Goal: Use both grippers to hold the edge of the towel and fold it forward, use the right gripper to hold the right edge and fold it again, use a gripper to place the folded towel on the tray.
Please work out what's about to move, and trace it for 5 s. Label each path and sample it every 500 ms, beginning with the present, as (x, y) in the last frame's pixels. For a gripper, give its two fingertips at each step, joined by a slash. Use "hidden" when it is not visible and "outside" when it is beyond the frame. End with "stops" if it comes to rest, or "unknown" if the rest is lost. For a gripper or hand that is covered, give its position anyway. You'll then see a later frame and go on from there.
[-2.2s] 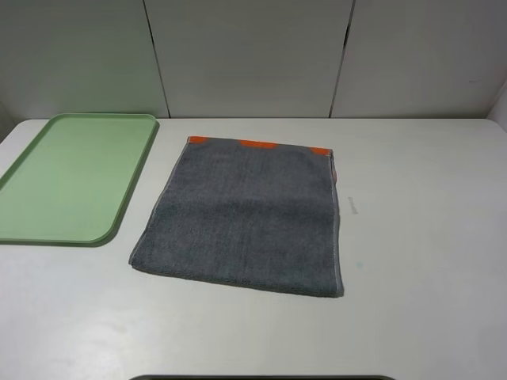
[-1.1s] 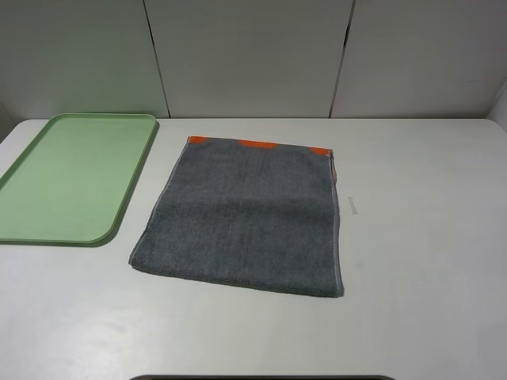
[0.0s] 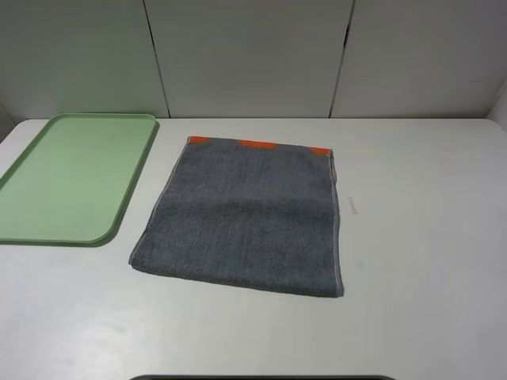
left gripper: outside outside outside outside (58, 258)/(70, 171) (104, 255)/(116, 177) (141, 276)/(156, 213) (150, 281)/(163, 223) (154, 282)/(166, 227) (158, 283)/(169, 231) (159, 280)/(171, 229)
right gripper: outside outside outside outside (453, 274)/(486, 196) (434, 282)/(456, 206) (408, 268)/(420, 194) (391, 263)/(403, 196) (376, 261)/(388, 200) (360, 260)/(373, 205) (337, 269)/(343, 207)

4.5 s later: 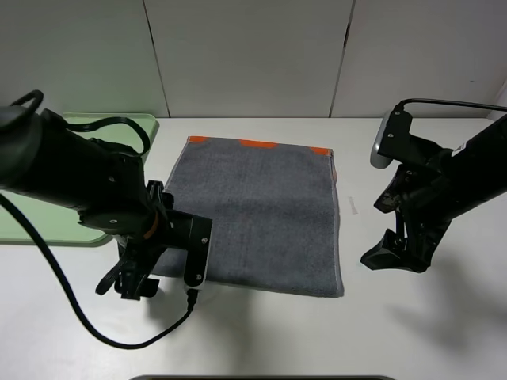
gray towel with orange accents: (245, 215) (245, 215) (245, 215) (245, 215) (246, 215) (247, 215) (249, 215) (250, 216) (249, 212) (250, 204) (246, 205)
left gripper: (158, 283)/(169, 231) (159, 280)/(171, 229) (160, 278)/(173, 228) (160, 278)/(173, 228) (161, 273)/(172, 233) (163, 265)/(170, 241) (165, 258)/(168, 249) (166, 256)/(168, 250) (156, 240)/(158, 234) (147, 216)/(149, 210) (136, 209)/(138, 203)
right gripper: (361, 260)/(374, 205) (338, 269)/(345, 207) (321, 284)/(324, 220) (320, 303)/(323, 245) (321, 299)/(324, 254) (323, 287)/(324, 259) (325, 275)/(325, 264) (326, 274)/(325, 266) (326, 271)/(326, 264) (327, 261)/(329, 254) (348, 246)/(349, 239)

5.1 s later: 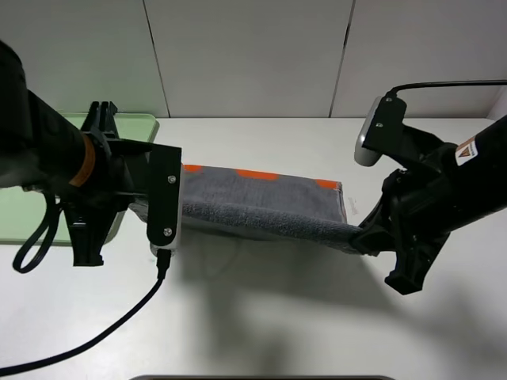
gray towel with orange accents: (246, 207) (245, 214) (244, 219) (242, 222) (242, 224) (244, 221) stops
left gripper: (133, 207)/(135, 200) (127, 202)/(129, 195) (134, 193)/(135, 186) (147, 186)/(148, 179) (157, 188)/(157, 182) (164, 183)/(165, 178) (171, 177)/(172, 171) (172, 186)/(172, 162) (172, 196)/(173, 153) (170, 198)/(171, 154) (166, 186)/(166, 140)
right gripper: (349, 245)/(352, 237) (355, 236)/(357, 229) (354, 229)/(356, 222) (341, 218)/(344, 212) (330, 205)/(332, 198) (330, 196)/(331, 190) (330, 190)/(332, 184) (328, 201)/(337, 173) (327, 213)/(343, 162) (326, 213)/(344, 160) (327, 210)/(348, 154)

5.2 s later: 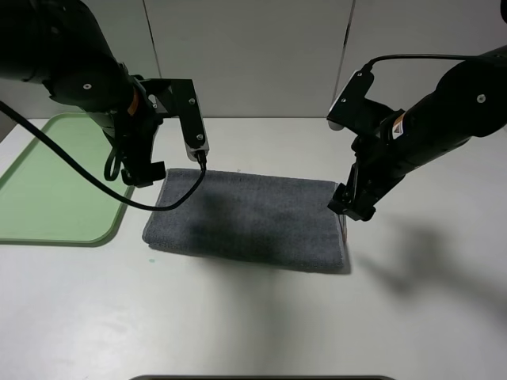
left gripper: (164, 173)/(163, 126) (160, 177)/(156, 130) (155, 181)/(150, 134) (154, 183)/(147, 135) (154, 183)/(147, 135) (154, 183)/(147, 135) (155, 182)/(147, 135) (158, 182)/(147, 135) (169, 191)/(141, 153) (181, 200)/(135, 171) (190, 209)/(129, 189)
right gripper: (328, 207)/(351, 149) (342, 192)/(361, 147) (356, 177)/(371, 145) (429, 143)/(429, 122) outside outside outside outside outside outside outside

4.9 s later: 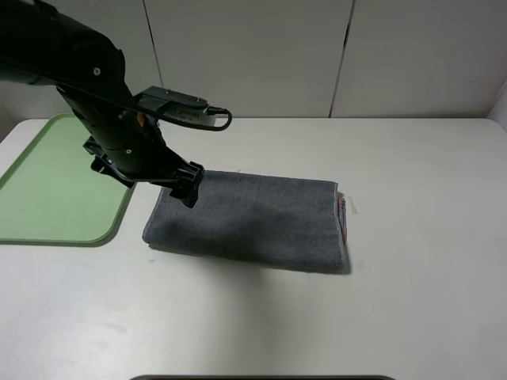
gray towel with orange accents: (247, 220) (247, 220) (247, 220) (248, 220) (246, 220) (242, 220) (232, 220) (212, 215) (198, 208) (188, 203) (202, 209)
left gripper: (190, 207)/(129, 187) (186, 216)/(129, 198) (187, 223)/(134, 208) (191, 227)/(141, 213) (188, 226)/(153, 216) (179, 222)/(168, 219) (167, 218)/(160, 216) (150, 206)/(143, 203) (149, 190)/(142, 187) (153, 178)/(145, 176) (181, 196)/(174, 194)

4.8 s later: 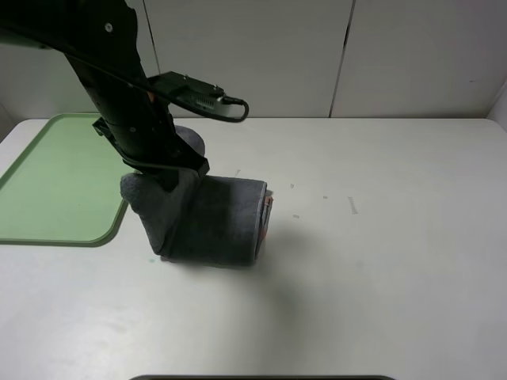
gray towel with orange accents: (198, 206) (207, 213) (213, 218) (214, 221) (214, 221) (214, 220) (214, 220) (215, 219) (213, 217) (194, 207) (167, 192)
left gripper: (172, 190)/(165, 188) (192, 203)/(184, 201) (213, 215)/(194, 208) (230, 218)/(173, 194) (218, 204)/(161, 182) (213, 212)/(159, 193) (208, 220)/(156, 205) (208, 223)/(158, 210) (203, 220)/(173, 212) (183, 206)/(168, 202) (157, 186)/(144, 183)

